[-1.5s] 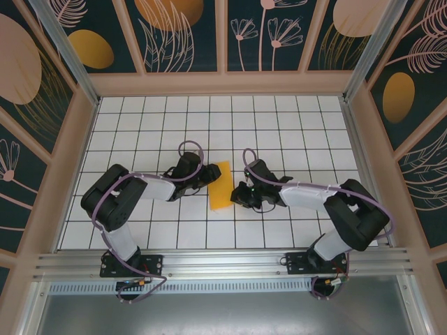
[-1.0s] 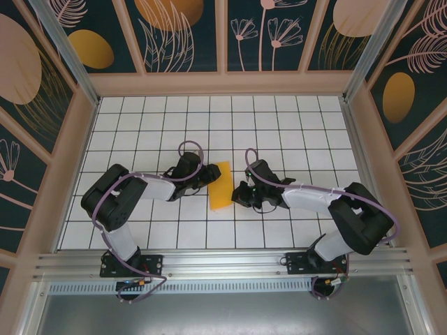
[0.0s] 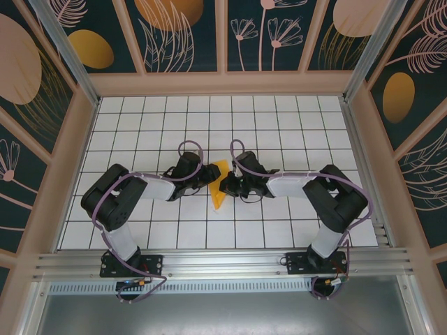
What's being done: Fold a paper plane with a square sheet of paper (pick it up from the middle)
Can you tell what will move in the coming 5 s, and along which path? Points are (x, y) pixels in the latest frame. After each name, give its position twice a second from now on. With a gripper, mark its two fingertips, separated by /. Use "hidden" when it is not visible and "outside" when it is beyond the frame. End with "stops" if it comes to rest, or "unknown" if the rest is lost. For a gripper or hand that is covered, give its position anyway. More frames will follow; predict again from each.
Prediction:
robot's left gripper: (212, 176)/(219, 172) (212, 176)/(219, 172) (212, 176)/(219, 172) (212, 176)/(219, 172) (212, 176)/(219, 172) (208, 172)/(216, 167) (194, 177)/(202, 171) (198, 178)/(203, 175) (211, 180)/(212, 179) (212, 184)/(212, 184) (212, 186)/(212, 185)
robot's right gripper: (220, 189)/(221, 190) (218, 189)/(219, 189) (217, 188)/(218, 188) (216, 189)/(217, 189) (216, 188)/(217, 189) (215, 188)/(217, 189) (210, 185)/(217, 188) (215, 187)/(217, 188) stops

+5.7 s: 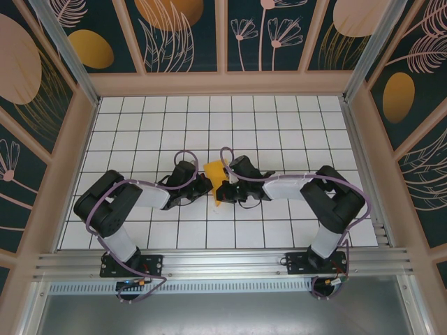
robot's left gripper: (212, 186)/(212, 185) (212, 186)/(212, 185) (212, 186)/(212, 185) (212, 186)/(212, 185) (212, 186)/(212, 185) (211, 185)/(212, 185) (211, 185)/(211, 185) (209, 185)/(210, 184) (210, 186)/(212, 184) (218, 196)/(218, 196) (217, 200)/(217, 200)
robot's right gripper: (217, 198)/(217, 198) (218, 201)/(219, 202) (218, 203)/(219, 203) (218, 207)/(218, 207) (221, 192)/(222, 192) stops

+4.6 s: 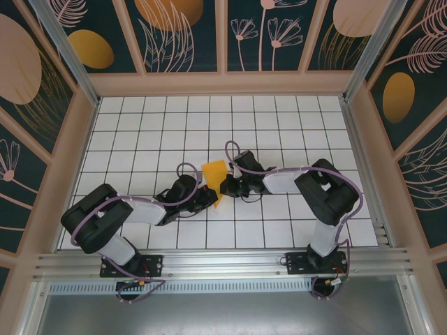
robot's left gripper: (218, 197)/(218, 197) (216, 200)/(217, 200) (216, 200)/(217, 200) (216, 200)/(216, 199) (216, 200)/(216, 199) (215, 199)/(216, 199) (215, 199)/(215, 199) (209, 199)/(211, 199) (212, 198)/(214, 197) (207, 204)/(208, 203) (202, 209)/(204, 208)
robot's right gripper: (220, 192)/(221, 192) (220, 191)/(221, 192) (222, 185)/(222, 185) (223, 186)/(224, 186) (221, 187)/(222, 187) (224, 180)/(225, 180) (231, 170)/(232, 170) (222, 185)/(224, 185) stops

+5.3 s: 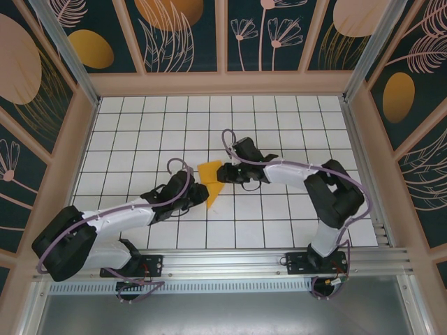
orange paper sheet: (211, 181) (212, 181) (212, 181) (212, 181) (212, 181) (212, 180) (212, 180) (219, 173) (229, 171) (231, 176) (230, 178)
robot's left gripper: (203, 193)/(207, 192) (205, 190)/(210, 188) (200, 191)/(204, 189) (199, 193)/(203, 191) (199, 193)/(203, 191) (199, 193)/(203, 191) (198, 193)/(202, 191) (194, 183)/(204, 180) (195, 176)/(214, 176) (202, 183)/(218, 191) (213, 184)/(222, 192)
robot's right gripper: (219, 178)/(225, 178) (231, 175)/(241, 178) (225, 182)/(234, 184) (221, 185)/(229, 187) (218, 184)/(225, 186) (217, 184)/(222, 186) (216, 186)/(218, 187) (221, 174)/(221, 174) (230, 174)/(230, 174) (231, 180)/(231, 181) (230, 182)/(230, 182)

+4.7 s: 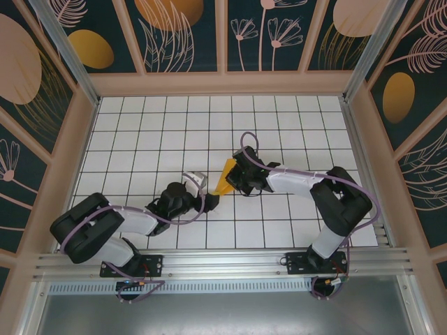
orange paper sheet: (230, 177) (230, 178) (230, 178) (231, 179) (230, 179) (230, 181) (230, 181) (230, 181) (233, 181) (236, 180) (240, 179)
robot's left gripper: (206, 184)/(219, 193) (217, 183)/(225, 190) (220, 185)/(226, 190) (223, 186)/(225, 188) (222, 188)/(224, 190) (223, 190)/(225, 190) (223, 190)/(225, 191) (222, 190)/(226, 191) (222, 188)/(227, 188) (224, 186)/(226, 186) (229, 182)/(230, 182)
robot's right gripper: (230, 182)/(230, 182) (230, 182)/(230, 182) (229, 183)/(230, 183) (228, 181)/(230, 183) (235, 168)/(245, 175) (237, 176)/(245, 180) (233, 180)/(239, 183) (231, 182)/(238, 185) (229, 181)/(238, 184) (230, 180)/(239, 183) (237, 176)/(245, 179)

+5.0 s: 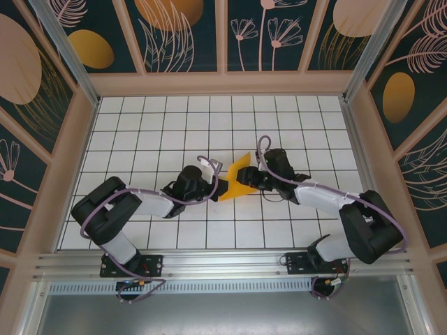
orange paper sheet: (240, 179) (241, 183) (243, 186) (244, 186) (244, 187) (245, 187) (245, 187) (246, 187) (245, 186) (243, 185) (241, 184)
robot's left gripper: (229, 182)/(230, 182) (231, 184)/(232, 185) (230, 186)/(233, 188) (233, 187)/(235, 188) (232, 187)/(234, 188) (233, 191)/(233, 191) (234, 191)/(235, 192) (235, 191)/(236, 192) (232, 191)/(236, 191) (222, 185)/(228, 185) (223, 184)/(230, 183)
robot's right gripper: (237, 176)/(245, 178) (242, 185)/(250, 188) (243, 191)/(251, 194) (244, 192)/(251, 195) (244, 192)/(251, 195) (244, 192)/(251, 195) (242, 183)/(250, 187) (240, 182)/(250, 186) (241, 183)/(250, 187) (240, 182)/(249, 185) (239, 181)/(247, 184)

